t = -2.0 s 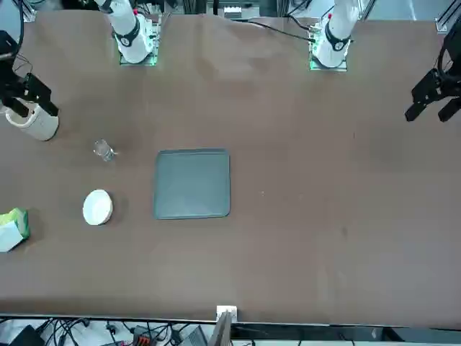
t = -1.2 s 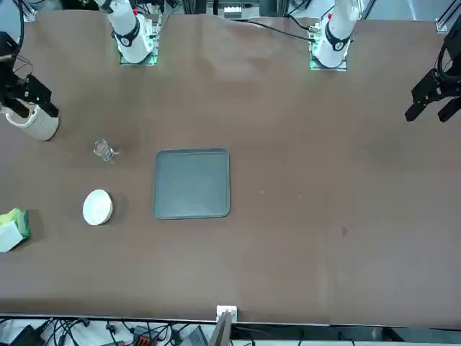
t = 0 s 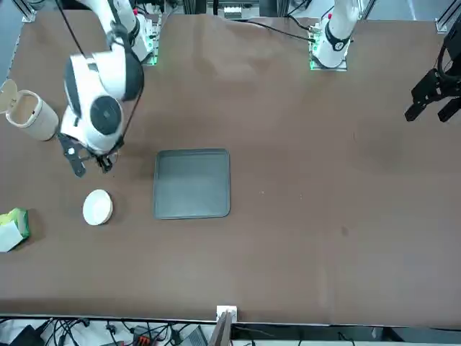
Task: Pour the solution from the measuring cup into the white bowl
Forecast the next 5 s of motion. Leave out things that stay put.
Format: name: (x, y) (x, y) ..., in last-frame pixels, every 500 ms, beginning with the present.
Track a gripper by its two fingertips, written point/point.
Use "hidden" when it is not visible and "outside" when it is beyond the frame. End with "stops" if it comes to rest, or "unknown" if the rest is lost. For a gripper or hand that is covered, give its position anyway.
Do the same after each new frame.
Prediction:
left gripper: (107, 171)/(120, 143) (107, 174)/(119, 143) (106, 174)/(116, 142) (105, 171)/(115, 140) (104, 168)/(115, 139) (103, 166)/(114, 138) (102, 164)/(114, 138) (101, 161)/(112, 140) (101, 159)/(110, 140) stops

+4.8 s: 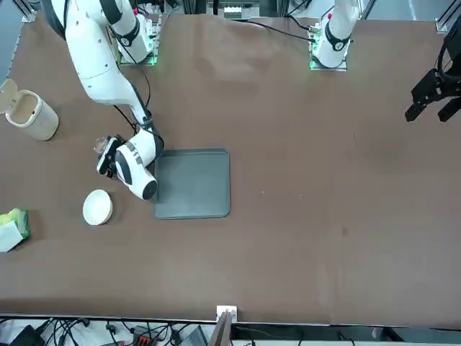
clear measuring cup: (104, 149) (104, 149) (104, 149) (104, 149) (106, 151) (106, 161) (104, 177) (103, 190) (102, 197) (101, 199) hidden
left gripper: (100, 157)/(109, 139) (100, 157)/(109, 139) (100, 157)/(109, 139) (100, 157)/(109, 139) (102, 160)/(110, 142) (104, 170)/(109, 152) (105, 186)/(106, 168) (105, 199)/(104, 181) (105, 207)/(102, 187) (103, 209)/(100, 189) (101, 210)/(99, 191)

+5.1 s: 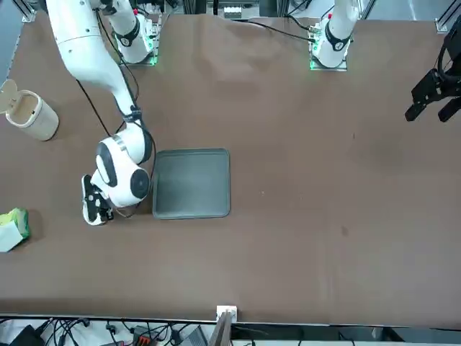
left gripper: (101, 210)/(99, 191) (100, 210)/(99, 191) (99, 210)/(100, 191) (99, 210)/(101, 191) (99, 210)/(101, 191) (99, 210)/(103, 192) (99, 210)/(104, 192) (99, 211)/(106, 194) (99, 212)/(107, 196) (99, 214)/(107, 199) (99, 216)/(108, 200)

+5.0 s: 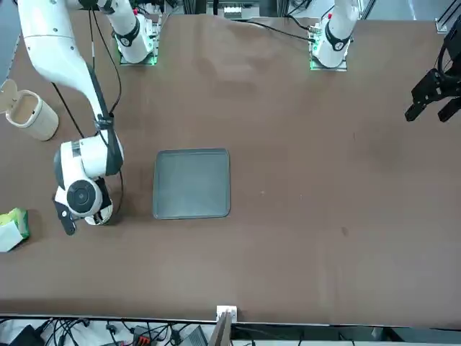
left gripper: (99, 216)/(108, 200) (100, 216)/(109, 201) (100, 216)/(108, 200) (100, 216)/(107, 200) (100, 216)/(104, 200) (99, 215)/(101, 199) (99, 213)/(97, 198) (101, 212)/(96, 196) stops

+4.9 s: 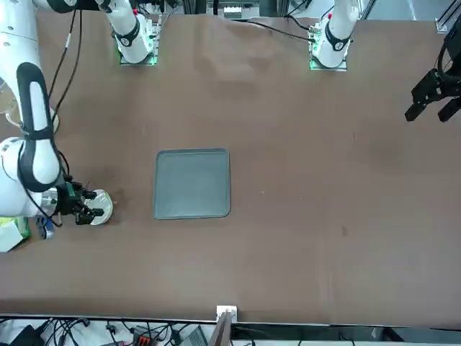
clear measuring cup: (95, 200) (94, 200) (91, 199) (89, 197) (88, 194) (87, 188) (86, 173) (84, 161) hidden hidden hidden
left gripper: (103, 212)/(96, 195) (102, 211)/(96, 194) (98, 210)/(94, 193) (96, 209)/(93, 193) (94, 205)/(90, 189) (92, 198)/(88, 181) (88, 184)/(85, 166) (88, 171)/(87, 152) (95, 160)/(100, 141) (99, 155)/(107, 137) (100, 156)/(108, 137)

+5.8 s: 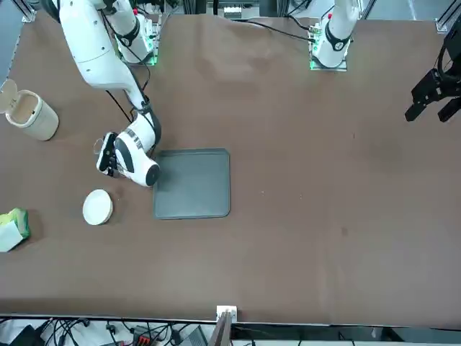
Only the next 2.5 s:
left gripper: (101, 158)/(110, 138) (103, 165)/(115, 136) (107, 170)/(118, 136) (99, 159)/(113, 131) (65, 141)/(71, 119) (37, 128)/(48, 122)

